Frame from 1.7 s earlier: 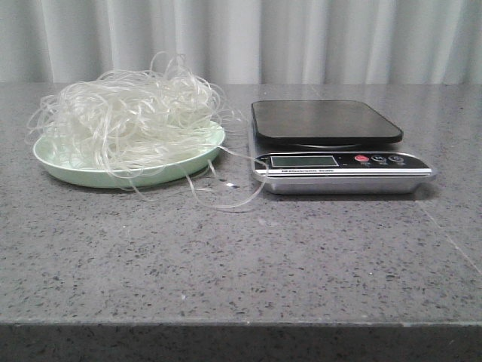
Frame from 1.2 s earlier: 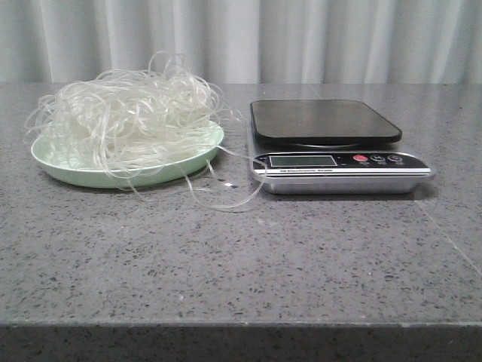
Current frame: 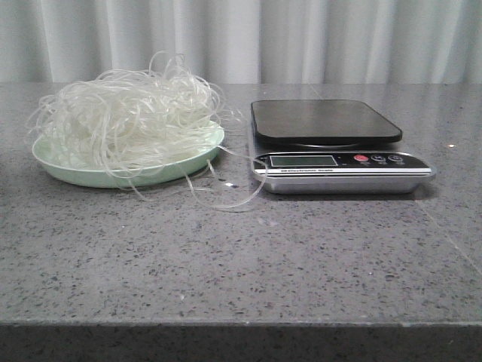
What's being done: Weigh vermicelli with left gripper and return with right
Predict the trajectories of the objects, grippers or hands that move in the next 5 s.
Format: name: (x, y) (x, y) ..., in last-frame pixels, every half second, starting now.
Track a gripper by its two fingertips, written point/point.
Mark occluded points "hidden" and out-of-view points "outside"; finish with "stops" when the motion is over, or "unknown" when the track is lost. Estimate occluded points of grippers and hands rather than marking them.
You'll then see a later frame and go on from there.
white vermicelli bundle: (130, 122) (130, 122) (134, 122) (137, 123) (139, 117) (139, 97) hidden hidden (309, 57) (307, 65) (306, 74)
left gripper: outside (45, 102)/(124, 58) (50, 127)/(131, 88) (69, 125)/(134, 108) (84, 103)/(136, 102) (84, 36)/(137, 38) outside outside outside outside outside

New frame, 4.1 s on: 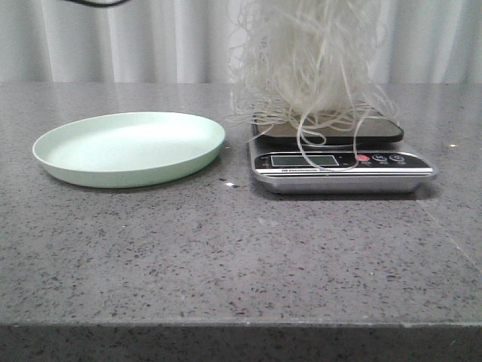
white vermicelli bundle: (309, 57) (307, 67) (305, 76) (301, 84) (295, 87) (294, 88) (294, 88) (294, 88) (294, 88) (294, 88) (294, 94)
left gripper: outside outside outside (262, 34)/(353, 21) (227, 6)/(316, 0) outside outside outside outside outside outside

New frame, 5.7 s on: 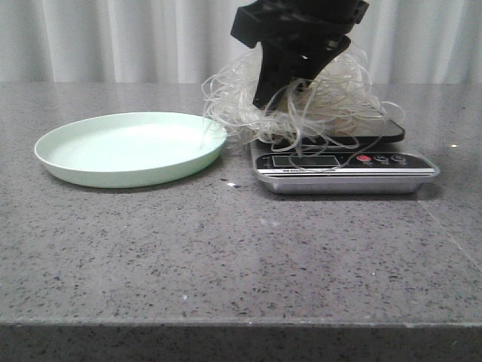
white vermicelli bundle: (294, 97) (289, 78) (274, 62) (218, 59) (161, 70) (141, 88) (138, 107) (136, 113) (131, 114) (128, 117) (128, 117)
right gripper: (261, 106)/(285, 97) outside outside outside outside outside (129, 64)/(153, 63) (129, 75)/(159, 75) (127, 41)/(176, 52) outside outside

